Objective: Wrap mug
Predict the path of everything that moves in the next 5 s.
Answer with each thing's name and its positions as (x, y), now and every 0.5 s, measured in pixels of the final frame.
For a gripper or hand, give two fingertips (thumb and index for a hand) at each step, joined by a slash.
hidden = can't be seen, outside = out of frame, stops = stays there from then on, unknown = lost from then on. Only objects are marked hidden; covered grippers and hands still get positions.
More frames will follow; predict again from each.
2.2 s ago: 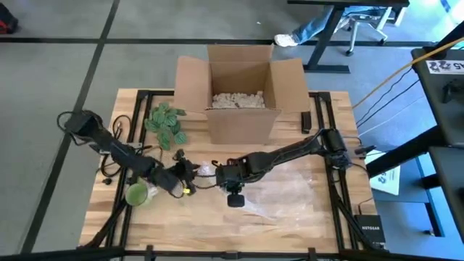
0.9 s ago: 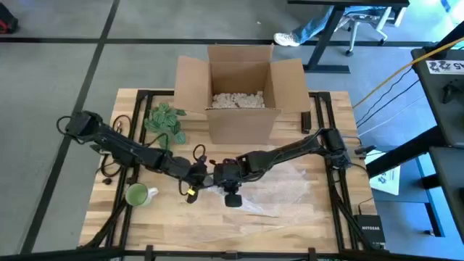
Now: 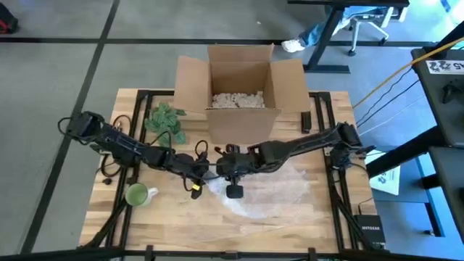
pale green tumbler: hidden hidden (406, 49) (389, 51) (360, 54) (341, 54) (336, 56) (332, 58) (328, 60) stops
left gripper: (218, 176)/(218, 178) (219, 175)/(218, 178) (219, 176)/(218, 178) (214, 177)/(213, 179) (207, 178)/(206, 181) (217, 181)/(215, 185) (218, 180)/(217, 184) (220, 179)/(219, 182) (221, 178)/(220, 181) (218, 181)/(217, 184) (215, 184)/(214, 187)
right gripper: (217, 170)/(217, 179) (211, 170)/(211, 178) (216, 174)/(216, 180) (219, 178)/(219, 183) (220, 181)/(220, 185) (220, 182)/(220, 186) (219, 180)/(219, 184) (218, 179)/(218, 183) (218, 177)/(218, 181) (218, 179)/(218, 183) (219, 181)/(219, 185)
human hand: outside outside (407, 37)/(415, 45) (390, 40)/(395, 48) (360, 46)/(362, 53) (341, 45)/(343, 51) (340, 46)/(341, 52) (338, 46)/(339, 53) (336, 47)/(337, 54) outside outside

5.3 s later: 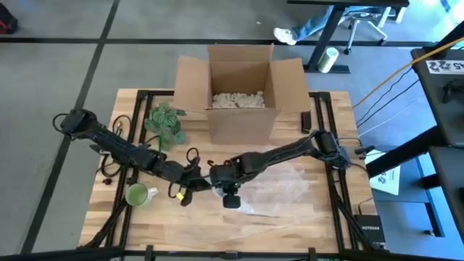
bubble wrap sheet: (261, 186) (261, 186) (261, 186) (261, 186) (261, 186) (261, 186) (261, 186) (261, 186) (257, 184) (252, 182) (245, 182)
right gripper: (220, 183)/(220, 186) (220, 183)/(220, 186) (220, 182)/(220, 186) (224, 178)/(224, 184) (246, 177)/(248, 183) (268, 175)/(272, 182) (281, 174)/(285, 181) (289, 175)/(292, 181) (279, 174)/(281, 178) (265, 172)/(266, 175) (247, 175)/(248, 177)

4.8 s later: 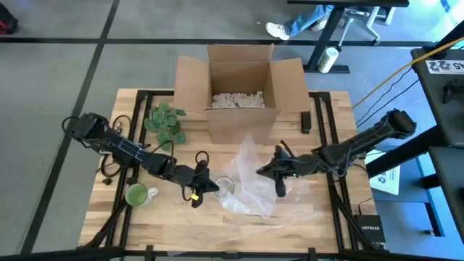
bubble wrap sheet: (249, 181) (240, 184) (235, 186) (233, 186) (232, 186) (233, 186) (233, 186) (233, 186) (233, 186) stops
left gripper: (220, 188)/(219, 190) (216, 181)/(215, 183) (211, 177)/(210, 179) (205, 175)/(205, 178) (201, 176)/(200, 178) (201, 184)/(201, 187) (206, 187)/(205, 190) (212, 187)/(211, 190) (215, 186)/(214, 189) stops
right gripper: (256, 171)/(257, 173) (233, 181)/(234, 184) (222, 185)/(223, 188) (219, 185)/(219, 188) (216, 186)/(217, 189) (217, 188)/(218, 191) (217, 188)/(218, 191) (216, 188)/(217, 191) (215, 187)/(216, 192) (213, 183)/(214, 191) (219, 181)/(221, 192)

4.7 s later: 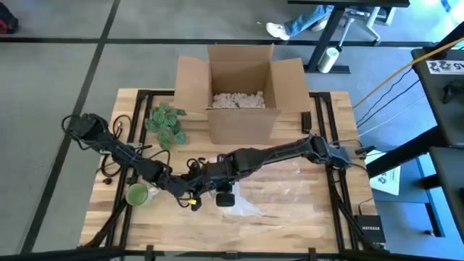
left gripper: (216, 186)/(215, 188) (216, 186)/(215, 188) (216, 186)/(215, 188) (214, 192)/(213, 194) (212, 191)/(211, 193) (215, 187)/(214, 189) (219, 183)/(218, 185) (223, 184)/(222, 186) (227, 185)/(227, 187) stops
right gripper: (212, 181)/(213, 190) (224, 182)/(225, 193) (236, 201)/(241, 209) (237, 211)/(246, 212) (229, 207)/(241, 206) (223, 201)/(236, 200) (218, 195)/(231, 194) (219, 191)/(232, 192) (222, 188)/(234, 191) (225, 183)/(236, 186) (225, 182)/(236, 186)

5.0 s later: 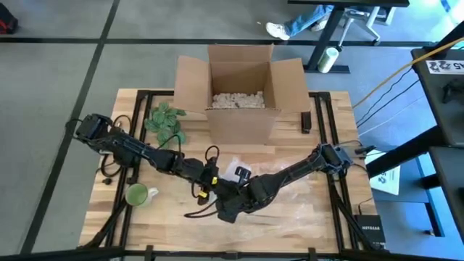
left gripper: (229, 185)/(228, 188) (226, 184)/(223, 191) (218, 182)/(212, 192) (207, 188)/(204, 196) (204, 187)/(202, 196) (210, 188)/(207, 196) (213, 172)/(211, 179) (213, 173)/(211, 180) (211, 185)/(209, 193) (215, 186)/(213, 198) (219, 192)/(216, 203)
right gripper: (225, 182)/(236, 186) (225, 182)/(236, 186) (224, 181)/(235, 185) (223, 181)/(233, 186) (224, 181)/(232, 188) (224, 182)/(231, 190) (224, 182)/(230, 191) (224, 182)/(229, 191) (223, 182)/(228, 191) (220, 181)/(224, 191) (219, 181)/(222, 191)

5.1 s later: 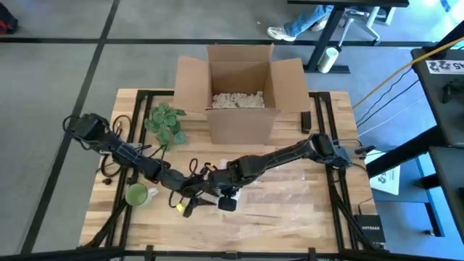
left gripper: (220, 193)/(217, 204) (220, 190)/(218, 202) (221, 186)/(219, 196) (221, 186)/(219, 197) (220, 187)/(219, 197) (218, 186)/(217, 198) (212, 193)/(210, 202) (206, 195)/(204, 204) (205, 195)/(204, 204) (212, 193)/(210, 202) (214, 192)/(212, 202)

